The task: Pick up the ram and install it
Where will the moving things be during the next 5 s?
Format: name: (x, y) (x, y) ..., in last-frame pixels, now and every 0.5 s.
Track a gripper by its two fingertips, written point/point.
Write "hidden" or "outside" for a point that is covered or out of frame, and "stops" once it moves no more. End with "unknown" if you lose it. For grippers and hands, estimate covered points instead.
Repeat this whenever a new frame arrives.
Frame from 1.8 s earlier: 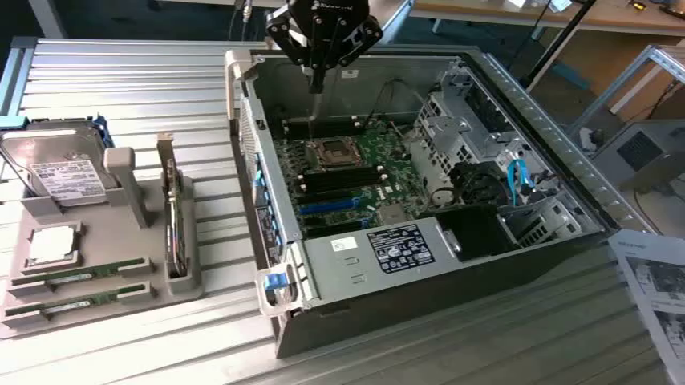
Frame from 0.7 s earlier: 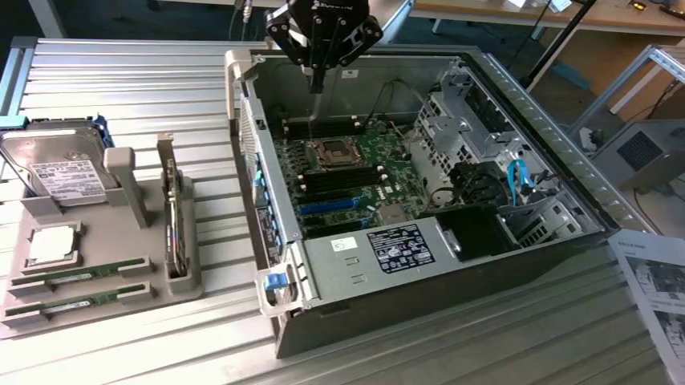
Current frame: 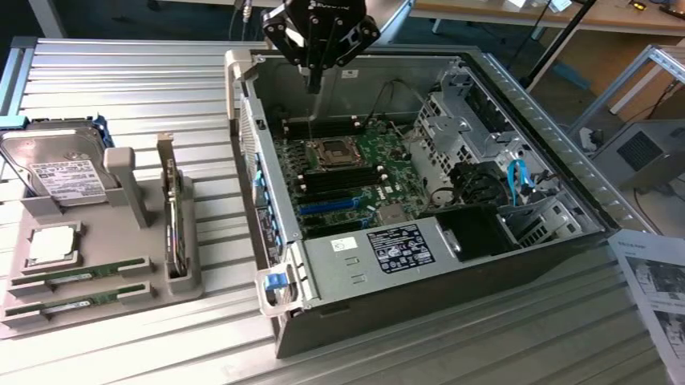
gripper: (312, 91)/(311, 91) (308, 91)/(308, 91) (300, 92)/(299, 92) (293, 93)/(292, 93) (285, 93)/(285, 93) (276, 94)/(276, 94) (269, 96)/(268, 96) (262, 97)/(262, 97) (255, 99)/(254, 99) (244, 100)/(244, 101) (229, 103)/(228, 103)

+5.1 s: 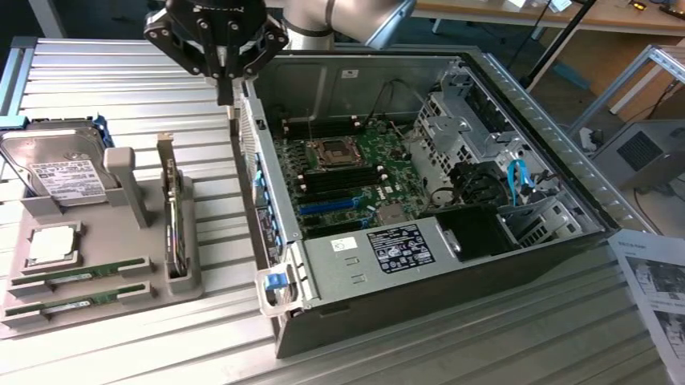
gripper: (226, 104)/(225, 104) (211, 106)/(210, 106) (197, 109)/(197, 109) (187, 111)/(186, 112) (173, 115)/(172, 115) (157, 119)/(156, 119) (145, 122)/(145, 122) (129, 127)/(129, 127) (115, 132)/(114, 132) (99, 136)/(98, 136) (86, 140)/(86, 140)

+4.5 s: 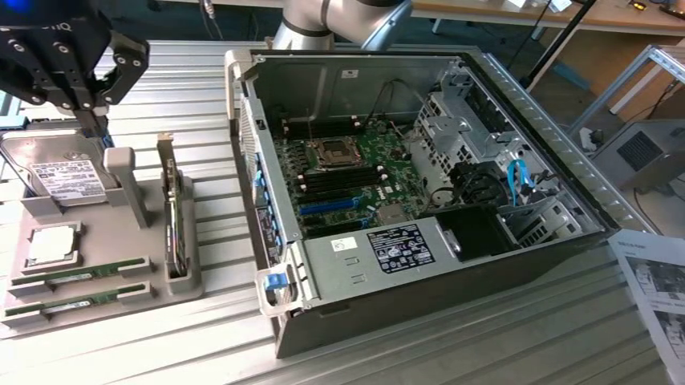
gripper: (99, 136)/(98, 136) (86, 140)/(86, 140) (86, 140)/(86, 140) (86, 143)/(85, 143) (85, 151)/(84, 151) (84, 159)/(83, 159) (84, 159)/(83, 159) (83, 161)/(82, 161) (82, 165)/(81, 165) (76, 168)/(75, 168) (71, 169)/(70, 169)

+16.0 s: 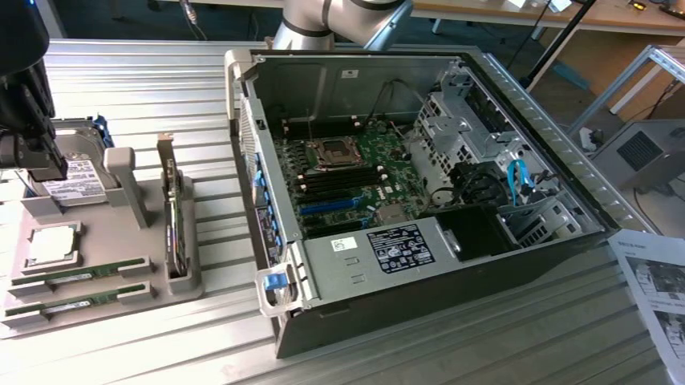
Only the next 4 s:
gripper: (57, 178)/(57, 179) (57, 178)/(57, 179) (57, 180)/(57, 180) (56, 186)/(56, 187) (56, 189)/(56, 190) (56, 194)/(56, 195) (58, 201)/(58, 202) (60, 208)/(60, 209) (63, 217)/(63, 217)

